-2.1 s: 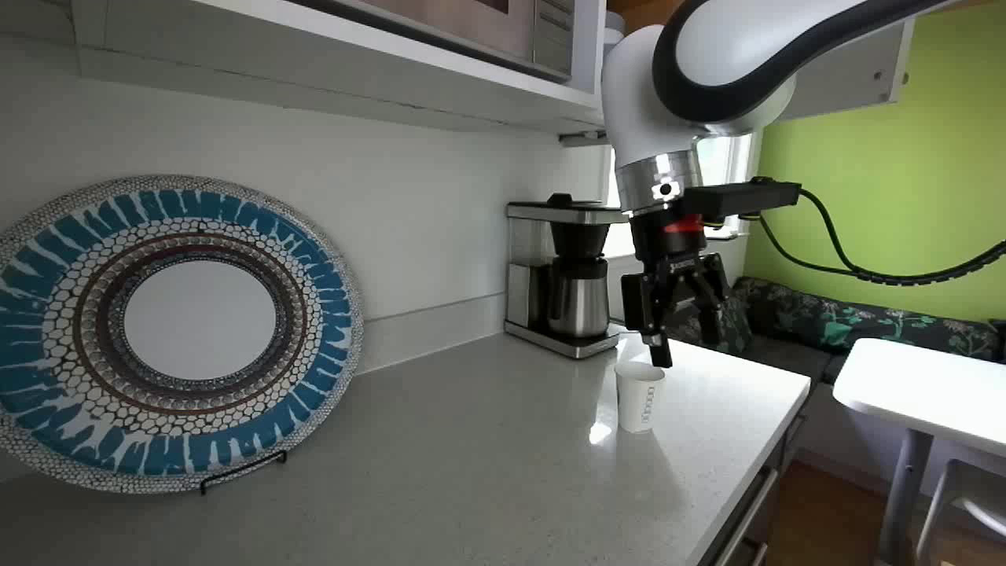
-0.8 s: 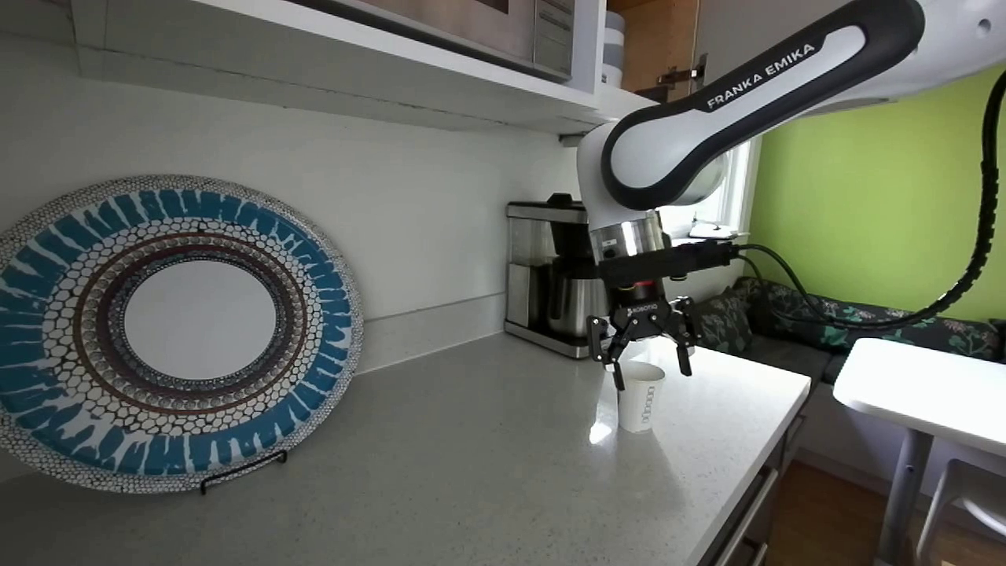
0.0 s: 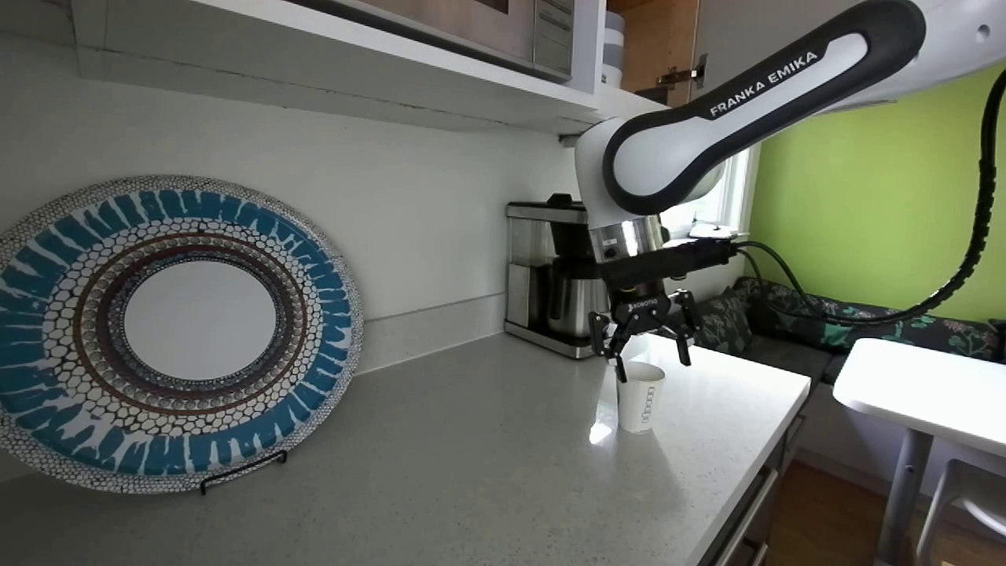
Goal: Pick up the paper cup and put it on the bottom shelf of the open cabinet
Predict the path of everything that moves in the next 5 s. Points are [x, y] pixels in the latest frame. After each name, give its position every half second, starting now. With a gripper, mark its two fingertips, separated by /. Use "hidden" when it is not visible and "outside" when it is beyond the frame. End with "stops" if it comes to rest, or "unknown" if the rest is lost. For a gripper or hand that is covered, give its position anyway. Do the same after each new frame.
white paper cup: [638, 396] [638, 396] [643, 393] [643, 393] [643, 393] [641, 387] [632, 360] [628, 312] [634, 255] [637, 227] [645, 169]
gripper: [684, 363]/[626, 379] [678, 356]/[626, 371] [687, 358]/[635, 370] [694, 351]/[641, 361] [699, 371]/[651, 379] [674, 387]/[656, 389] [655, 372]/[653, 372] [651, 303]/[649, 302] [659, 241]/[658, 241] [659, 238]/[657, 238] [671, 182]/[670, 181]

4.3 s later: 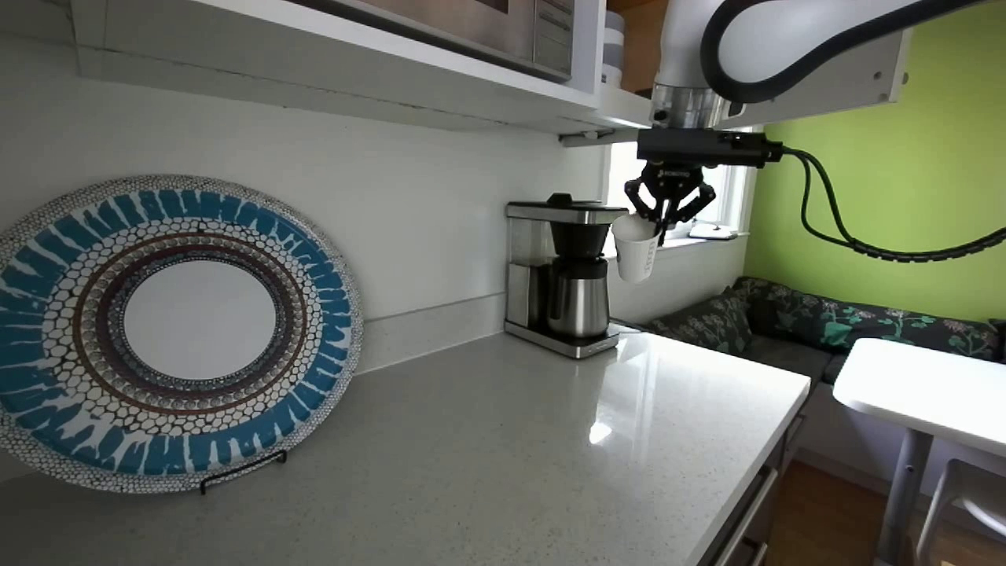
white paper cup: [635, 247] [642, 189] [650, 130] [657, 100] [664, 70] [670, 35] [658, 34] [644, 47] [634, 54] [623, 62] [626, 62]
gripper: [659, 242]/[657, 242] [667, 206]/[665, 206] [674, 130]/[673, 130] [687, 80]/[685, 80] [687, 71]/[685, 70] [695, 34]/[694, 34] [679, 38]/[678, 37] [666, 50]/[664, 49] [651, 55]/[649, 55] [644, 64]/[637, 59] [654, 69]/[631, 50]

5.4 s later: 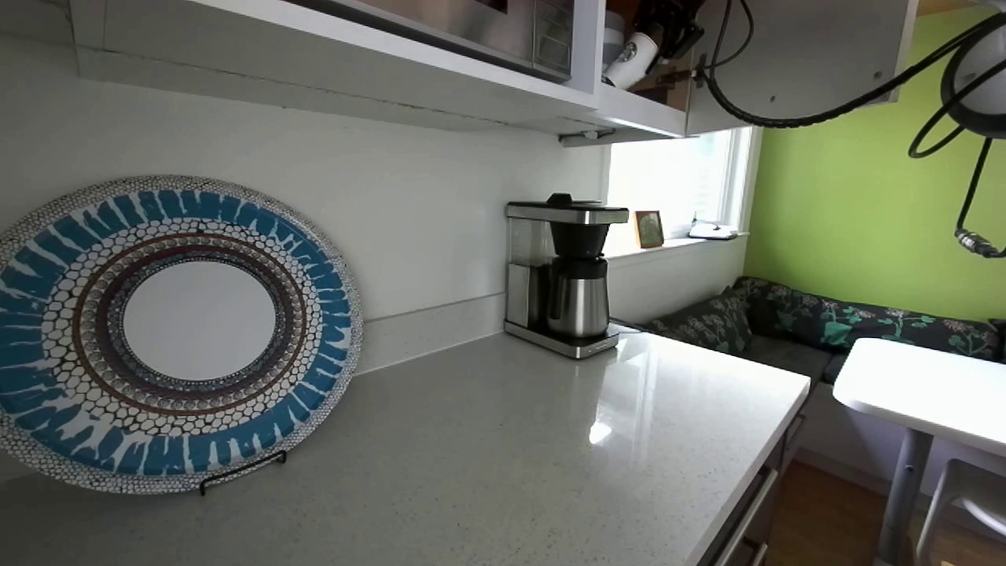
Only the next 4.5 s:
white paper cup: [630, 61] [620, 58] [611, 55] [608, 65] stops
gripper: [650, 75]/[633, 61] [643, 72]/[630, 59] [633, 62]/[631, 60] [633, 56]/[626, 47] [643, 59]/[621, 34] [673, 38]/[634, 10] outside outside outside outside

